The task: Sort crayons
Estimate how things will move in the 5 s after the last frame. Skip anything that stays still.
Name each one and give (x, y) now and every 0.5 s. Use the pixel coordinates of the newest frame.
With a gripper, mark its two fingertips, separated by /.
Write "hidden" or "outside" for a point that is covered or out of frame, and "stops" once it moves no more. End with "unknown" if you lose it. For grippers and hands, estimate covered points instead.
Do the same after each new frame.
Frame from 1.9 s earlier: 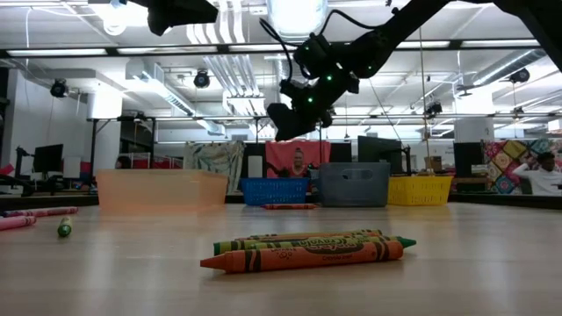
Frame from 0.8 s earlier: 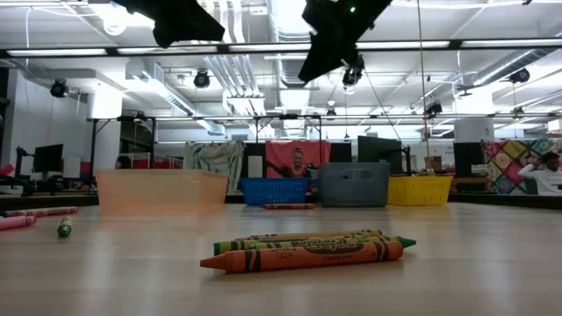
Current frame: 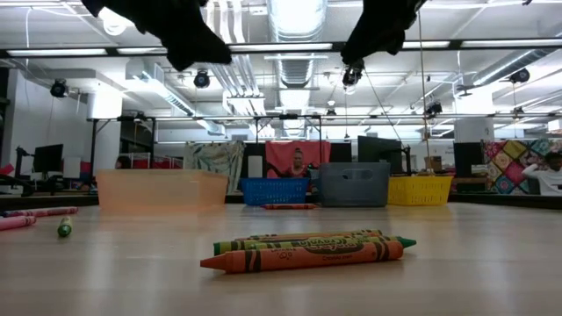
robot's left gripper: (229, 62)/(229, 57) (270, 107)/(271, 106) (282, 156)/(283, 157) (288, 176)/(289, 177) (288, 184)/(289, 186) (290, 182)/(291, 184) (290, 181)/(292, 184) (290, 192)/(292, 195) (289, 193)/(291, 197) (287, 203)/(289, 206) (286, 206)/(289, 209)
robot's right gripper: (344, 59)/(345, 63) (343, 60)/(344, 64) (351, 48)/(352, 52) (346, 53)/(347, 55) (347, 56)/(349, 58) stops

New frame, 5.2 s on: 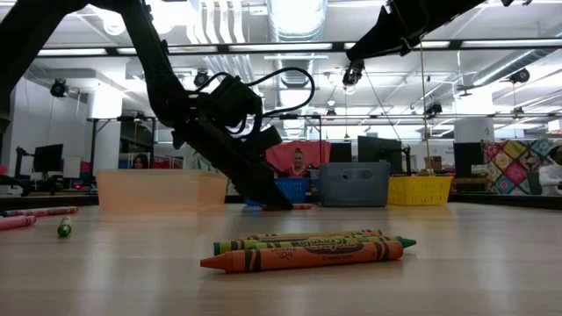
red-orange crayon: (289, 206) (289, 207) (288, 207) (297, 140) (306, 96) (314, 51) (314, 51) (314, 51) (314, 51) (316, 53) (328, 76)
robot's left gripper: (286, 207)/(288, 210) (285, 212)/(285, 213) (285, 208)/(285, 208) (295, 139)/(295, 139) (298, 60)/(298, 60) (312, 49)/(312, 49) (313, 48)/(313, 48) (313, 47)/(313, 47) (314, 48)/(313, 46) (314, 59)/(313, 52) (298, 106)/(300, 99)
robot's right gripper: (348, 58)/(349, 59) (348, 58)/(349, 59) (348, 58)/(349, 60) (346, 67)/(347, 69) (347, 51)/(347, 54) (337, 32)/(338, 36) (326, 31)/(329, 35) (323, 37)/(324, 38) (322, 35)/(323, 36) (323, 35)/(323, 36) (335, 55)/(335, 55)

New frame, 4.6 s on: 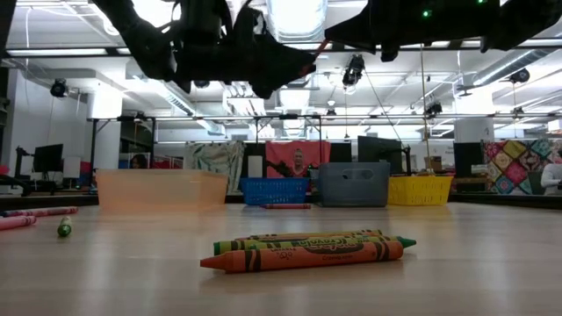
red-orange crayon: (317, 54) (330, 82) (352, 110) (381, 138) (405, 165) (409, 177) hidden hidden hidden hidden hidden
robot's left gripper: (313, 67)/(312, 59) (294, 109)/(297, 101) (293, 100)/(295, 93) (297, 87)/(299, 79) (297, 88)/(299, 79) (297, 88)/(299, 79) (297, 90)/(300, 81) (293, 104)/(296, 97) (284, 127)/(283, 124) (290, 165)/(289, 164) (286, 189)/(288, 193)
robot's right gripper: (325, 37)/(325, 38) (337, 62)/(338, 63) (361, 97)/(362, 98) (396, 137)/(397, 137) (402, 156)/(403, 156) (410, 173)/(410, 173) (405, 177)/(411, 177) (400, 159)/(407, 160) (375, 123)/(379, 124) (357, 89)/(359, 92) (352, 89)/(354, 93)

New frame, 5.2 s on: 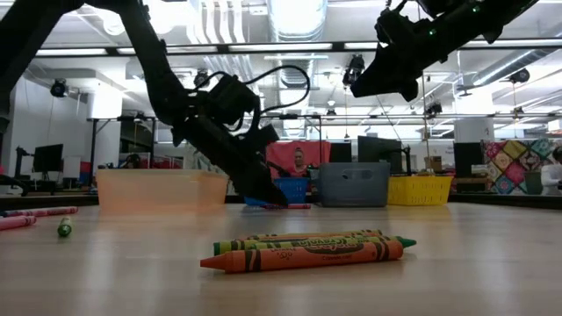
pinkish-red crayon: (285, 206) (286, 206) (286, 205) (296, 157) (304, 103) (307, 91) (308, 83) (308, 83) (308, 84) (327, 111) (338, 149)
robot's left gripper: (284, 198)/(286, 203) (283, 207)/(285, 210) (285, 203)/(285, 203) (295, 150)/(295, 150) (300, 102)/(300, 102) (306, 84)/(306, 84) (306, 81)/(306, 81) (307, 81)/(307, 81) (306, 82)/(306, 82) (300, 93)/(303, 89) (289, 95)/(295, 89)
robot's right gripper: (352, 92)/(354, 95) (349, 102)/(351, 105) (349, 102)/(351, 105) (347, 99)/(349, 102) (332, 66)/(334, 70) (327, 74)/(330, 81) (320, 82)/(323, 88) (318, 76)/(321, 82) (319, 79)/(319, 79) (329, 102)/(329, 102) (342, 157)/(342, 157)

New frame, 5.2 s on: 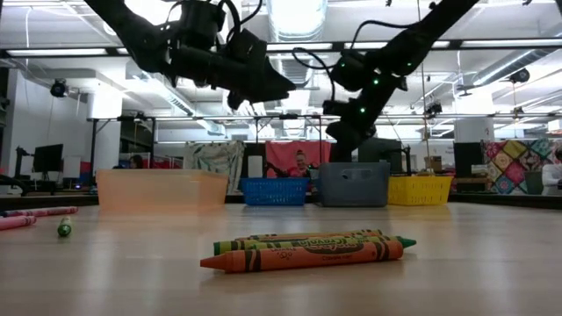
green crayon: (65, 226) (65, 226) (65, 226) (65, 226) (65, 226) (65, 226) (65, 226) (65, 226) (73, 226) (102, 203) (201, 113)
robot's left gripper: (288, 93)/(294, 87) (283, 82)/(288, 75) (277, 70)/(281, 61) (271, 49)/(272, 38) (266, 49)/(267, 34) (151, 78)/(148, 61) (94, 97)/(63, 82) (87, 171)/(48, 170) (89, 223)/(54, 233) (80, 223)/(79, 223) (203, 110)/(203, 110)
robot's right gripper: (335, 162)/(336, 162) (330, 162)/(334, 161) (328, 150)/(333, 150) (323, 115)/(328, 117) (318, 100)/(322, 102) (341, 85)/(342, 92) (366, 78)/(362, 88) (391, 113)/(384, 122) (389, 109)/(382, 118) (395, 113)/(387, 121) (394, 93)/(387, 98)

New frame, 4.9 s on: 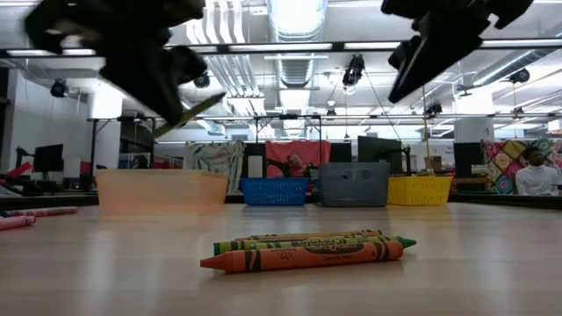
green crayon: (189, 115) (252, 104) (279, 134) hidden hidden hidden hidden hidden hidden hidden hidden
robot's left gripper: (178, 125)/(178, 125) (262, 104)/(262, 104) (276, 128)/(276, 128) (277, 165)/(278, 165) (271, 153)/(273, 153) (279, 101)/(280, 100) (255, 62)/(255, 59) (246, 58)/(246, 54) (245, 53)/(245, 48) stops
robot's right gripper: (403, 94)/(394, 102) (359, 65)/(361, 65) (354, 77)/(357, 77) (359, 93)/(362, 92) (360, 101)/(364, 105) (352, 69)/(354, 86) (420, 124)/(428, 134) (533, 111)/(545, 118) outside outside outside

